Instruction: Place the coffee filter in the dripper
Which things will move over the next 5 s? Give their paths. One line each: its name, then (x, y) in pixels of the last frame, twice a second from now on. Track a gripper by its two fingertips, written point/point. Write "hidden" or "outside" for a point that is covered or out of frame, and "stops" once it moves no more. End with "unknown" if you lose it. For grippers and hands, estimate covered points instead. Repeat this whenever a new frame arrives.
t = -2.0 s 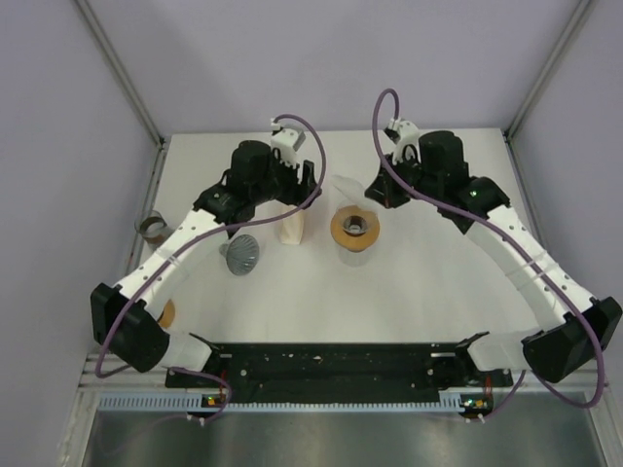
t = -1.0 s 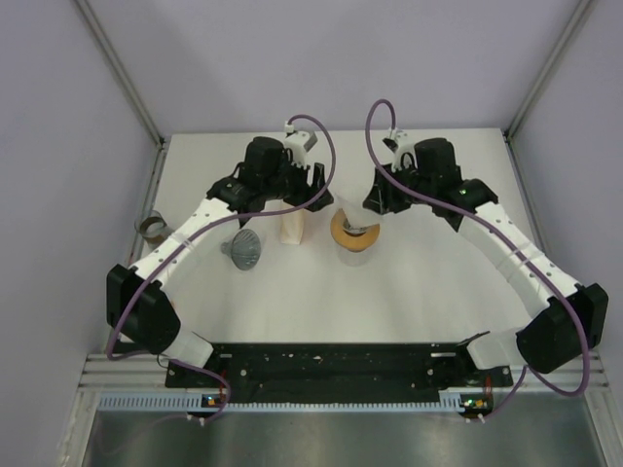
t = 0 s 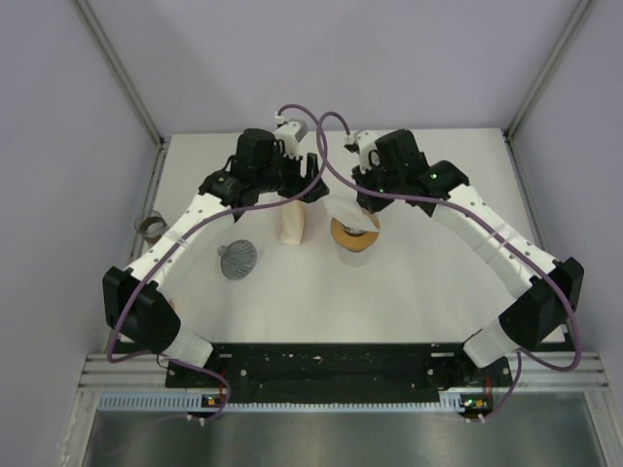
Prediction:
robot's left gripper: (307, 184)/(328, 190) (311, 187)/(329, 192) (295, 183)/(314, 186) (302, 198)/(319, 196) (312, 208)/(329, 204) (320, 213)/(334, 209) (325, 213)/(330, 212) stops
robot's right gripper: (358, 203)/(358, 202) (366, 176)/(367, 176) (342, 205)/(342, 204) (346, 214)/(347, 214) (344, 227)/(344, 227) (342, 225)/(343, 224) (343, 222)/(343, 221) (349, 205)/(349, 204) (364, 204)/(383, 198) (358, 213)/(375, 207) (358, 214)/(373, 208)

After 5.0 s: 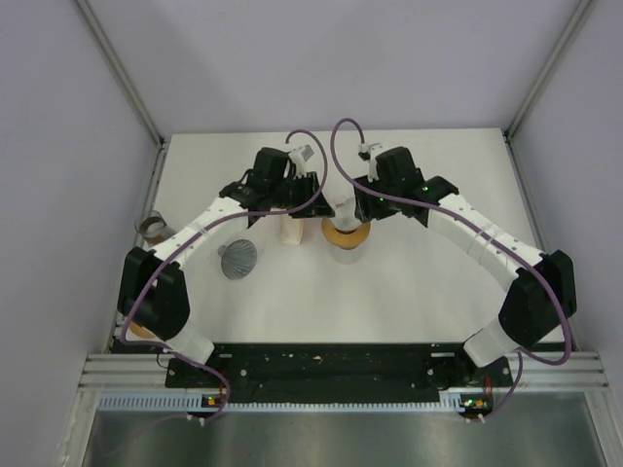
white paper coffee filter: (347, 214) (346, 215) (346, 215) (347, 214) (347, 212) (348, 210) (346, 212) (345, 211) (351, 202) (365, 185) (365, 185)
clear dripper with wooden collar on glass carafe: (347, 233) (347, 233) (347, 233) (347, 233) (347, 233) (347, 233) (345, 232) (345, 230) (351, 220) (364, 203) (364, 203)
robot's left gripper: (326, 214)/(333, 213) (326, 213)/(333, 213) (322, 209)/(335, 208) (320, 207)/(334, 207) (318, 206)/(334, 207) (312, 193)/(328, 196) (306, 202)/(322, 202) (310, 205)/(325, 203) (310, 206)/(325, 205) (306, 203)/(321, 202) (306, 203)/(321, 202)
robot's right gripper: (358, 214)/(373, 208) (355, 215)/(371, 210) (355, 215)/(370, 210) (355, 212)/(372, 205) (355, 205)/(374, 195) (360, 180)/(361, 179) (343, 213)/(344, 212) (342, 218)/(342, 217) (352, 209)/(353, 209) (362, 191)/(362, 191) (361, 188)/(363, 187)

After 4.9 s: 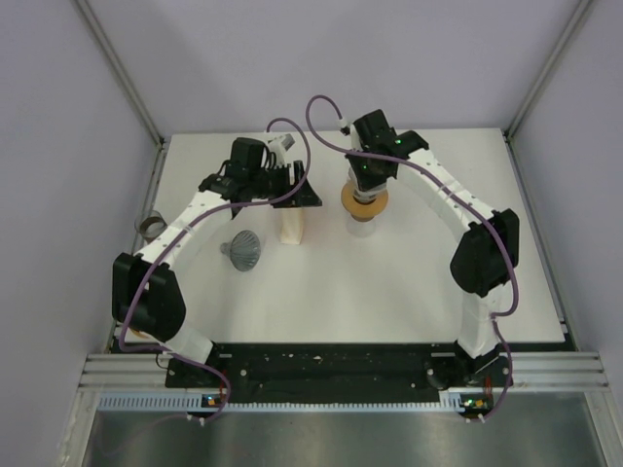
robot's left gripper: (306, 203)/(321, 202) (310, 194)/(327, 193) (330, 192)/(343, 189) (333, 187)/(346, 184) (333, 189)/(343, 186) (331, 189)/(344, 186) (325, 183)/(342, 182) (304, 169)/(326, 175) (177, 172)/(208, 176) (117, 209)/(147, 206) (128, 220)/(145, 219)
robot's right gripper: (361, 188)/(364, 187) (360, 198)/(361, 198) (357, 200)/(357, 200) (354, 200)/(354, 200) (358, 194)/(358, 193) (366, 173)/(367, 173) (370, 171)/(371, 171) (369, 171)/(387, 163) (371, 187)/(403, 171) (374, 195)/(408, 178) (376, 196)/(411, 178)

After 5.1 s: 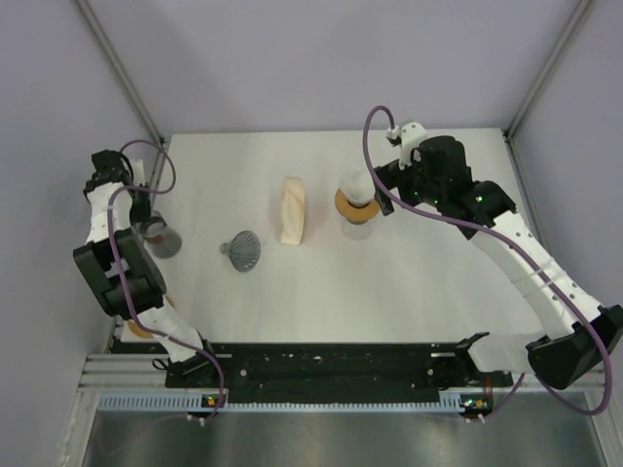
grey glass carafe: (159, 234) (167, 225) (242, 244) (310, 264) (314, 266) stops
wooden ring dripper holder: (150, 314) (150, 314) (150, 314) (150, 314) (150, 314) (150, 314) (150, 314) (150, 314) (150, 314) (150, 311) (160, 233)
robot's left gripper: (134, 225)/(146, 224) (149, 219)/(149, 219) (232, 180)/(232, 180) (306, 244)/(306, 244) (311, 251)/(311, 251) (301, 230)/(311, 249) (176, 214)/(199, 222) (132, 302)/(145, 300) (136, 311)/(147, 311) (143, 312)/(143, 312) (148, 237)/(148, 237)
robot's right gripper: (376, 196)/(411, 178) (377, 198)/(411, 180) (391, 191)/(428, 178) (394, 192)/(431, 179) (394, 192)/(431, 180) (394, 194)/(430, 179) (393, 199)/(429, 184) (391, 202)/(426, 186) (391, 202)/(426, 186) (390, 202)/(424, 186) (375, 195)/(407, 179)

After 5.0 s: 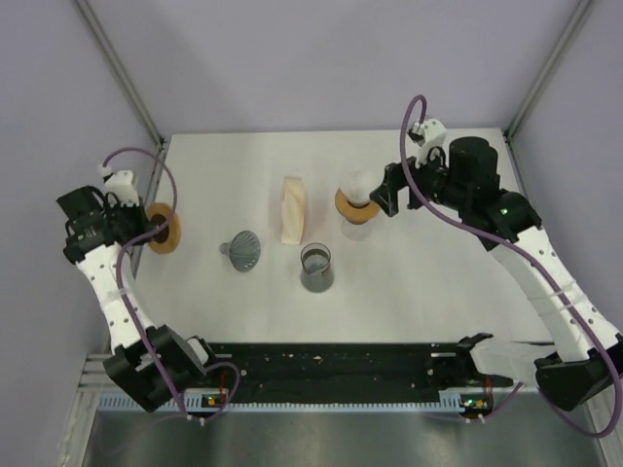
wooden ring dripper holder: (161, 228) (254, 203) (289, 247) (292, 257) (289, 249) (295, 241) (303, 239) (307, 245) (312, 243) stops
robot's left gripper: (153, 227)/(153, 227) (251, 197)/(251, 197) (294, 243)/(294, 243) (297, 249)/(297, 249) (290, 237)/(293, 249) (254, 189)/(269, 199) (274, 210)/(289, 226) (291, 235)/(292, 236) (295, 238)/(296, 238) (292, 230)/(293, 230) (271, 221)/(284, 219)
robot's right gripper: (370, 195)/(401, 177) (313, 219)/(324, 181) (318, 249)/(312, 214) (309, 249)/(305, 237) (305, 246)/(304, 243) (322, 236)/(322, 235) (317, 234)/(318, 233) (323, 236)/(323, 235) (313, 235)/(330, 221) (312, 233)/(327, 219) (317, 235)/(328, 225)

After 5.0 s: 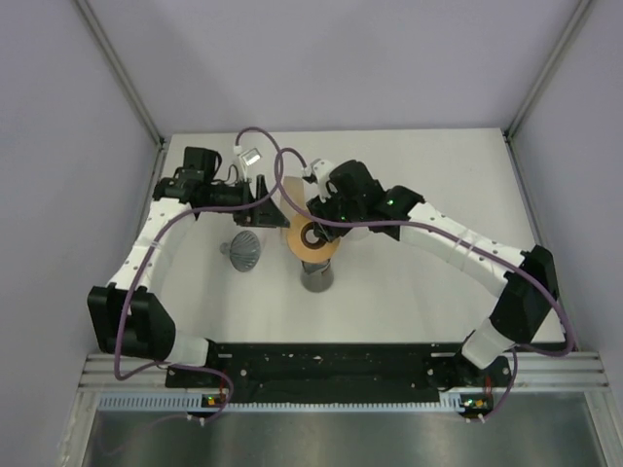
wooden ring dripper holder: (313, 237) (314, 252) stops
grey ribbed cone dripper: (241, 251) (241, 251) (241, 251) (241, 251) (241, 251) (234, 230) (245, 211) (287, 225) (298, 228) (305, 236) (311, 241)
robot's left gripper: (276, 224)/(288, 222) (245, 210)/(262, 208) (245, 211)/(262, 210) (228, 213)/(252, 216) (222, 230)/(243, 241) (225, 239)/(225, 239) (233, 200)/(233, 200) (281, 222)/(281, 222) (289, 223)/(289, 223) (294, 233)/(294, 233) (299, 237)/(299, 237)
robot's right gripper: (317, 232)/(327, 223) (316, 248)/(326, 239) (314, 255)/(327, 241) (310, 251)/(326, 234) (324, 223)/(345, 203) (330, 220)/(352, 200) (321, 212)/(342, 196) (294, 210)/(311, 197) (313, 213)/(314, 212) (318, 223)/(319, 222) (323, 227)/(324, 227)

